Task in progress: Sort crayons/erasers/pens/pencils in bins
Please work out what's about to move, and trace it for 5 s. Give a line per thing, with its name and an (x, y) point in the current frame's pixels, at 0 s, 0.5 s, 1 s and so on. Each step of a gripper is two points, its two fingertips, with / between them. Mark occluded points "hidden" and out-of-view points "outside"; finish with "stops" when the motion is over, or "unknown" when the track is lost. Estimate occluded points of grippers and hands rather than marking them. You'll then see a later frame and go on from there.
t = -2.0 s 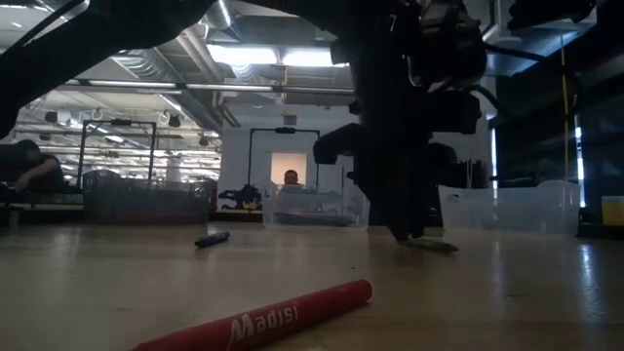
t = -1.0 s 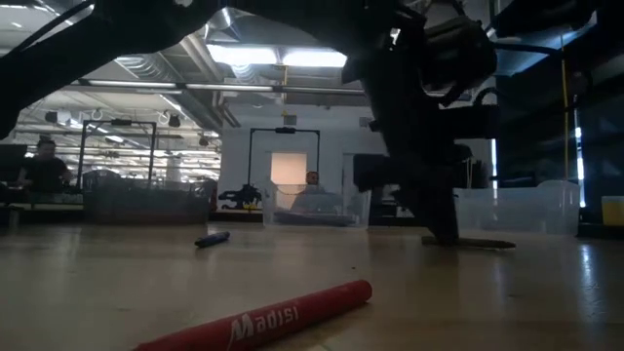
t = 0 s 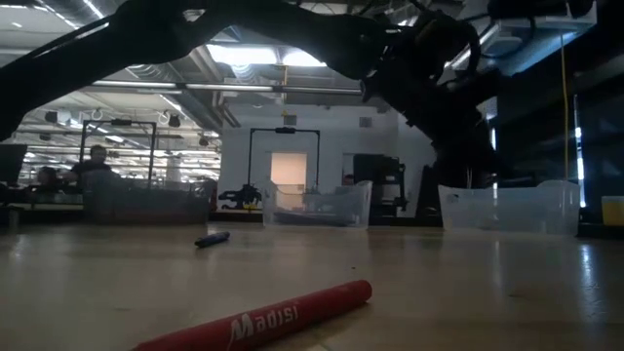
yellow-green crayon: (507, 176) (487, 120) (483, 145) (481, 165) (481, 176) (480, 223) stops
robot's left gripper: (513, 175)/(513, 175) (496, 116)/(496, 116) (487, 149)/(488, 149) (483, 169)/(483, 169) (479, 172)/(482, 173) (470, 178)/(477, 183) (410, 151)/(414, 155) (348, 165)/(349, 173) (334, 165)/(337, 172) (306, 208)/(310, 219) (218, 211)/(229, 213)
robot's right gripper: (496, 9)/(500, 15) outside outside outside outside outside outside (483, 63)/(488, 67) (491, 114)/(498, 117) (490, 112)/(496, 115) (488, 106)/(494, 109)

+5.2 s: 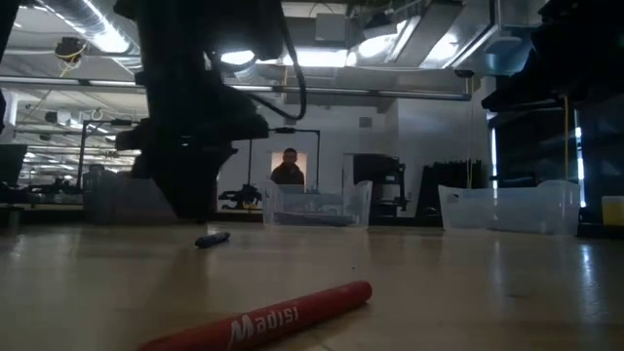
blue crayon: (212, 240) (212, 240) (204, 239) (282, 218) (445, 146) (485, 165) (479, 197) (490, 222) (492, 227) stops
robot's left gripper: (190, 222)/(203, 224) (219, 224)/(237, 224) (214, 247)/(226, 248) (299, 219)/(300, 219) (454, 138)/(455, 137) (506, 143)/(507, 143) (499, 164)/(505, 168) (495, 153)/(506, 157) (304, 218)/(310, 230) (305, 201)/(316, 209) (309, 217)/(348, 212)
robot's right gripper: (488, 105)/(494, 108) (488, 106)/(494, 110) (487, 105)/(494, 109) (486, 101)/(493, 105) outside outside outside outside outside outside/(495, 1) (492, 9)/(496, 13)

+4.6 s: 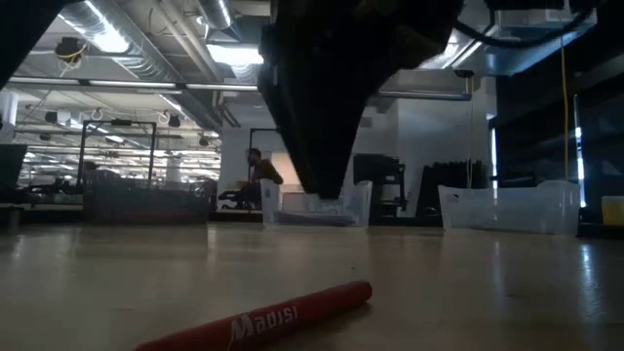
red Madisi crayon: (257, 323) (257, 323) (252, 319) (251, 290) (409, 205) (477, 143) (476, 186) (474, 226) stops
robot's left gripper: (310, 192)/(322, 198) (296, 217)/(341, 211) (281, 314)/(328, 334) (306, 318)/(308, 320) (435, 210)/(436, 210) (498, 133)/(498, 134) (484, 163)/(486, 169) (476, 140)/(485, 148) (474, 96)/(482, 95) (445, 68)/(447, 66) (338, 28)/(338, 28)
robot's right gripper: outside/(495, 3) (494, 15)/(497, 19) (501, 10)/(503, 18) outside outside outside outside outside outside outside/(466, 6) (420, 3)/(419, 13)

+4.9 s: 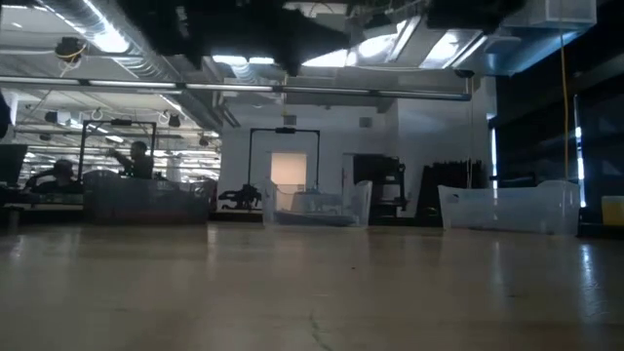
robot's left gripper: (355, 36)/(355, 36) (279, 6)/(279, 6) (243, 26)/(243, 26) (206, 33)/(206, 33) (198, 18)/(198, 18) (197, 38)/(197, 38) (194, 47)/(194, 47) (193, 54)/(192, 54) (189, 51)/(189, 51) (180, 34)/(180, 33) (155, 13)/(155, 13)
robot's right gripper: (435, 15)/(435, 24) outside/(371, 9) (348, 42)/(347, 52) (426, 58)/(425, 63) (469, 12)/(468, 13) (502, 31)/(501, 31) (518, 31)/(517, 32) (518, 39)/(517, 40) (510, 57)/(509, 58) (509, 70)/(508, 71) (509, 64)/(509, 64)

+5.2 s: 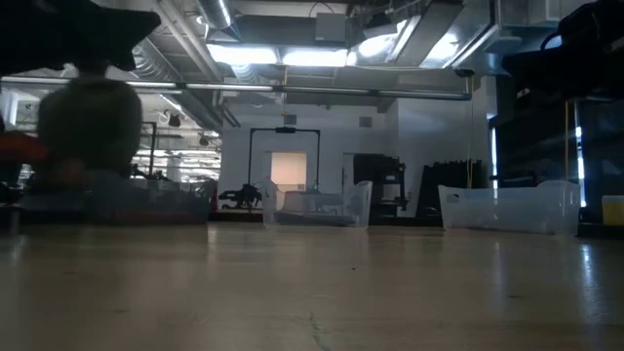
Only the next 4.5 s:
robot's left gripper: (158, 17)/(158, 17) (176, 37)/(176, 37) (166, 56)/(166, 56) (167, 76)/(167, 76) (158, 62)/(158, 62) stops
robot's right gripper: (510, 62)/(509, 63) (504, 66)/(503, 66) (502, 74)/(501, 75) (499, 77)/(498, 77) (497, 82)/(496, 83) (491, 95)/(491, 96) stops

